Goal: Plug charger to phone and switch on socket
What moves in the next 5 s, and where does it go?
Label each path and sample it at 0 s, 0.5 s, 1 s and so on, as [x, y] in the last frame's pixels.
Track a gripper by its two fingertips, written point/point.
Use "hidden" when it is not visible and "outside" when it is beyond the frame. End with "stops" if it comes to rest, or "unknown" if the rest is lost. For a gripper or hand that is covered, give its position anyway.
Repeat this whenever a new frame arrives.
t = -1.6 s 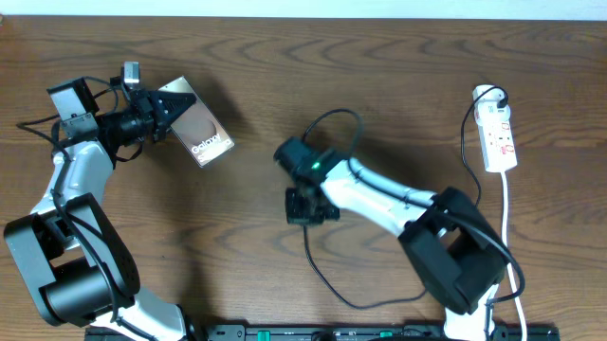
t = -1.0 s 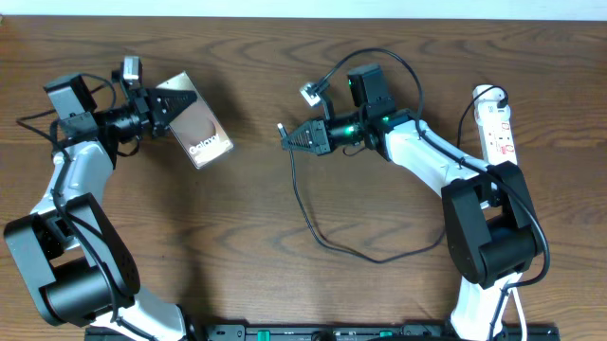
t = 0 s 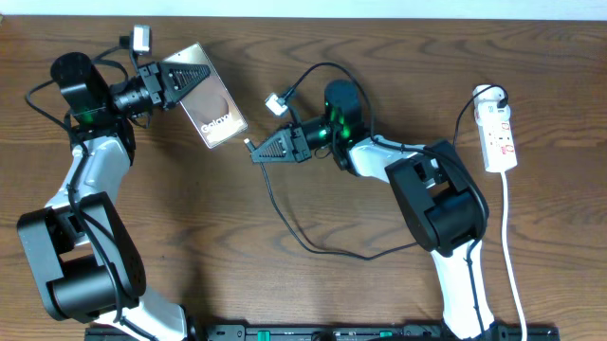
Galaxy smartphone: [205, 96] [210, 94] [216, 93] [219, 92] [219, 93] [219, 95] [219, 95] [216, 93] [216, 93] [217, 96] [202, 100]
black charger cable: [387, 252] [385, 251] [384, 250] [383, 249] [383, 249] [383, 249] [383, 248] [382, 246] [381, 245] [380, 245] [382, 239]
robot's left gripper: [207, 71]/[207, 71] [202, 61]/[202, 61] [219, 65]/[220, 65] [221, 68]/[221, 68] [221, 69]/[221, 69] [222, 72]/[222, 72] [222, 72]/[222, 71] [219, 69]/[219, 69] [218, 68]/[218, 68] [220, 72]/[220, 71] [186, 72]/[185, 72]
robot's right gripper: [254, 158]/[254, 158] [251, 157]/[251, 157] [251, 157]/[251, 157] [251, 158]/[251, 158] [251, 158]/[251, 158] [251, 158]/[251, 158] [251, 156]/[251, 156] [247, 151]/[247, 151] [246, 149]/[246, 149] [245, 142]/[244, 139] [247, 143]/[243, 136]

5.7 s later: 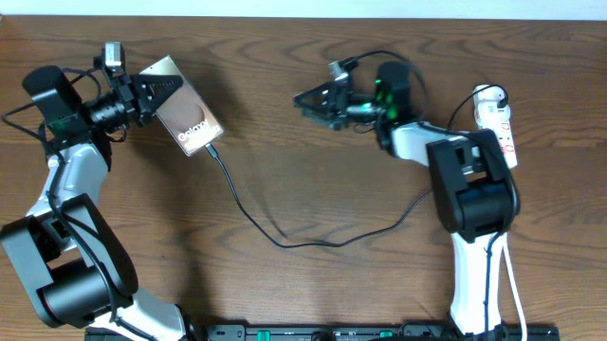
Galaxy smartphone: [181, 106] [199, 121] [217, 136] [235, 152] [241, 162] [246, 172] [249, 177] [249, 178] [248, 181] stops
black charger cable: [384, 230] [393, 240] [401, 250] [410, 260] [411, 266] [412, 271] [413, 273] stops
robot's left gripper: [182, 82]/[182, 81] [203, 97]/[203, 96] [216, 98]/[216, 97] [232, 135]/[233, 134] [241, 146]/[242, 145] [244, 158]/[246, 156] [247, 162]/[249, 161] [247, 163]/[255, 155] [244, 170]/[256, 158] [233, 177]/[250, 162] [224, 185]/[245, 169]
robot's right gripper: [300, 99]/[306, 111] [325, 104]/[337, 126] [334, 98]/[366, 112] [340, 105]/[376, 117] stops

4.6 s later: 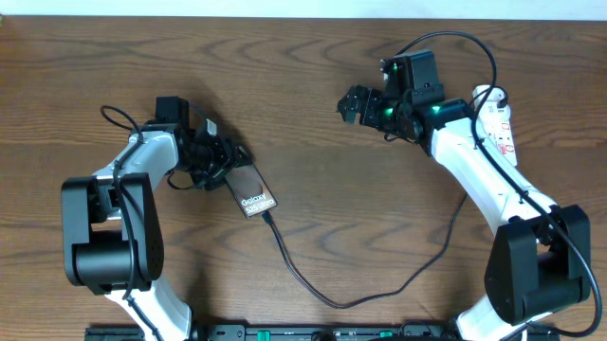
robot's left gripper: [232, 178]/[249, 163] [223, 187]/[244, 170] [218, 190]/[247, 167] [201, 203]/[235, 182] [184, 159]/[224, 147] [187, 150]/[227, 140] stops
robot's right gripper: [340, 105]/[377, 117] [340, 105]/[377, 117] [340, 106]/[377, 117] [341, 105]/[378, 117] [342, 107]/[379, 119] [409, 90]/[450, 107] [538, 90]/[580, 118] [518, 105]/[556, 124] [485, 104]/[519, 114] [471, 112]/[504, 120] [469, 113]/[503, 120]

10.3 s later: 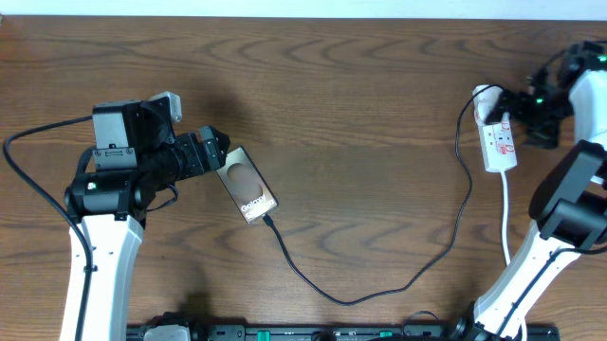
robot's left gripper: [188, 149]/[228, 139] [188, 149]/[228, 139] [188, 149]/[228, 139] [188, 149]/[228, 139] [187, 150]/[227, 140] [153, 137]/[206, 137] [159, 171]/[209, 174] [160, 191]/[206, 188] [162, 193]/[210, 194] stops
robot's right gripper: [490, 122]/[527, 142] [512, 117]/[554, 140] [529, 89]/[577, 115] [535, 82]/[584, 110] stops

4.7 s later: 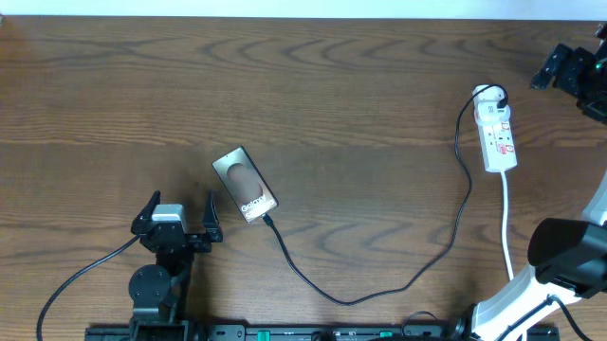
robot's right gripper: [535, 82]/[584, 110] [541, 80]/[592, 107] [532, 50]/[580, 77] [450, 56]/[495, 70] [441, 121]/[487, 131] [446, 176]/[491, 186] [436, 195]/[487, 196] [436, 194]/[490, 192] stops

